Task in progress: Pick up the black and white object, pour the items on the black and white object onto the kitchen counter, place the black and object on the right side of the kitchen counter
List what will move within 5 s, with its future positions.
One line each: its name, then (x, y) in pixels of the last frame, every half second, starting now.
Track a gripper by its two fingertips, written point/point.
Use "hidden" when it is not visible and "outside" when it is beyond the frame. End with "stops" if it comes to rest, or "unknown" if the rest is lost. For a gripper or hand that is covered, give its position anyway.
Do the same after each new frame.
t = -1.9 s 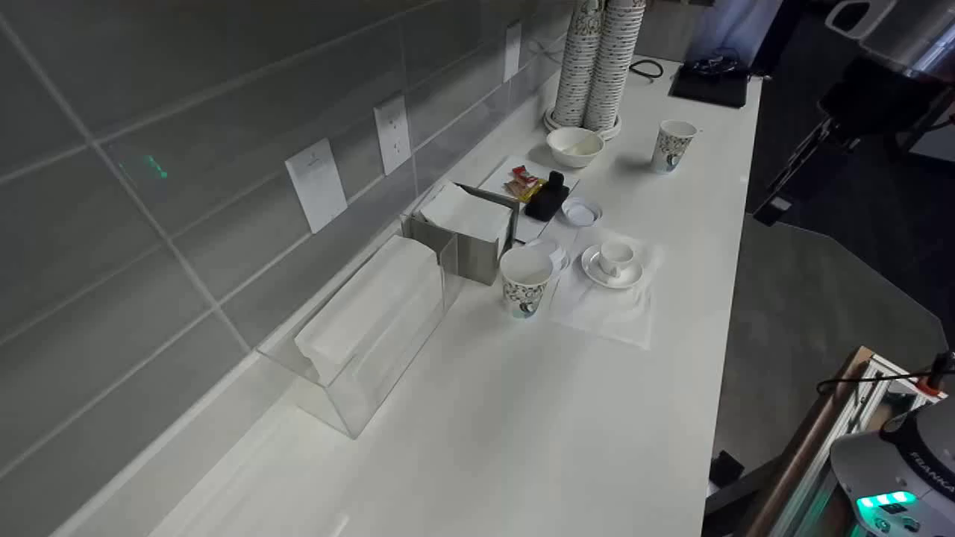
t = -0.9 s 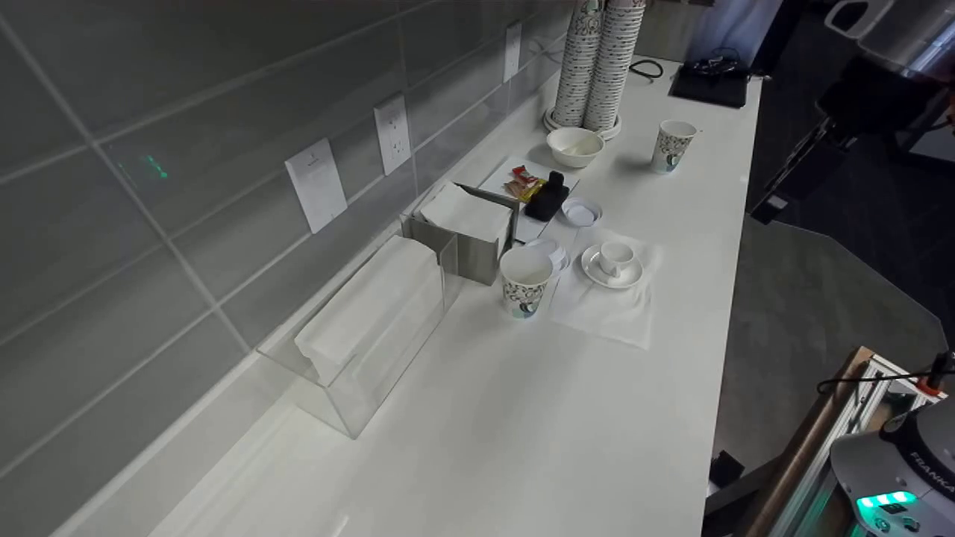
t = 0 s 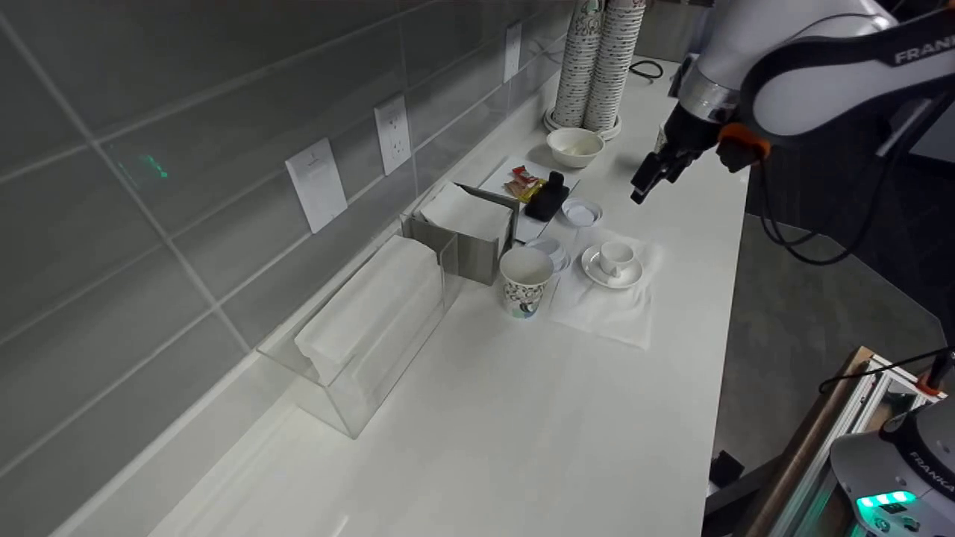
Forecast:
gripper: (668, 178)/(637, 198) (612, 166)/(583, 184) (606, 165)/(577, 182) (610, 167)/(580, 183) (600, 175)/(568, 188) (588, 173)/(555, 181) (575, 176)/(547, 181) (570, 177)/(547, 181) (559, 181)/(549, 183) stops

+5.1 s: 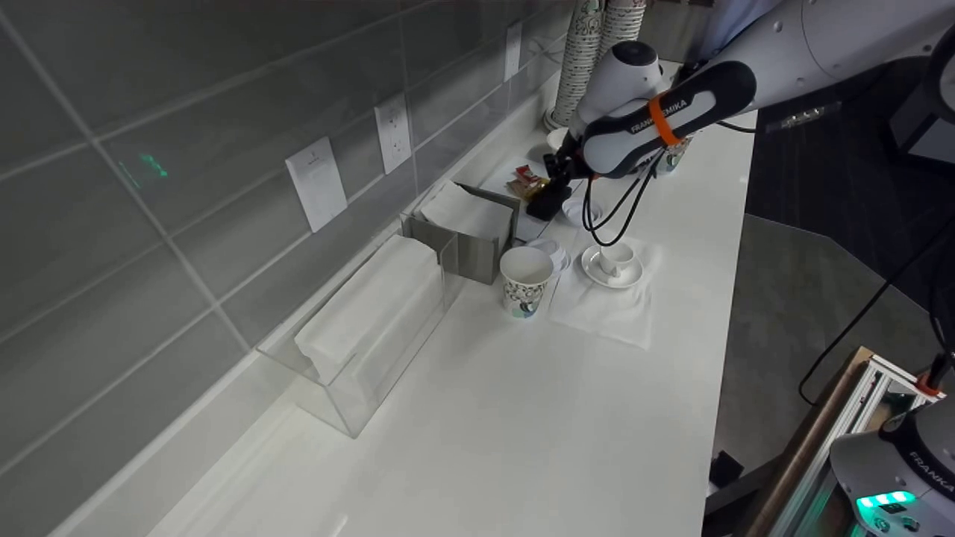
white tray with black handle: (527, 197) (527, 194) (524, 189) (527, 178) (536, 163) (548, 151) (574, 150) (600, 148) (628, 143) (648, 145) (668, 146)
red snack packet: (524, 178) (525, 176) (522, 172) (527, 159) (539, 141) (548, 127) hidden hidden hidden hidden hidden
yellow snack packet: (533, 188) (534, 187) (532, 181) (538, 169) (549, 153) (555, 150) (537, 198) (523, 237) stops
gripper: (564, 181)/(554, 182) (566, 179)/(555, 180) (563, 177)/(553, 177) (561, 166)/(551, 167) (569, 144)/(557, 146) (602, 124)/(589, 127) (634, 114)/(620, 119) (652, 116)/(637, 121) (685, 118)/(670, 121) (697, 135)/(682, 133) (715, 147)/(700, 142)

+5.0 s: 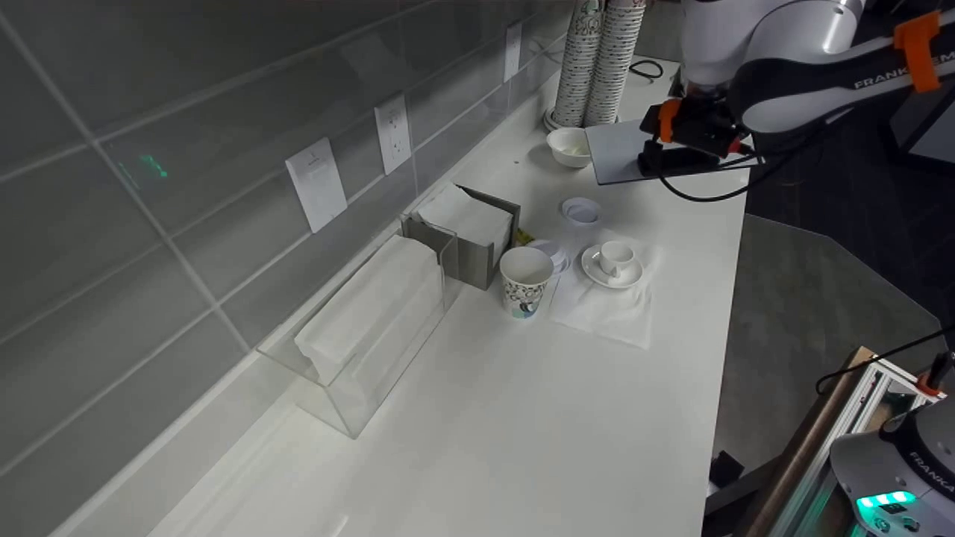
white tray with black handle: (668, 146) (693, 150) (695, 179) (689, 191) (679, 192) (675, 193) (676, 190) (678, 187) (675, 184) stops
gripper: (715, 147)/(700, 142) (725, 158)/(715, 150) (719, 193)/(710, 184) (712, 204)/(704, 196) (702, 205)/(694, 198) (696, 209)/(688, 201) (697, 210)/(689, 203) (702, 205)/(693, 197) (704, 193)/(695, 186) (692, 177)/(667, 159) (681, 160)/(641, 144)

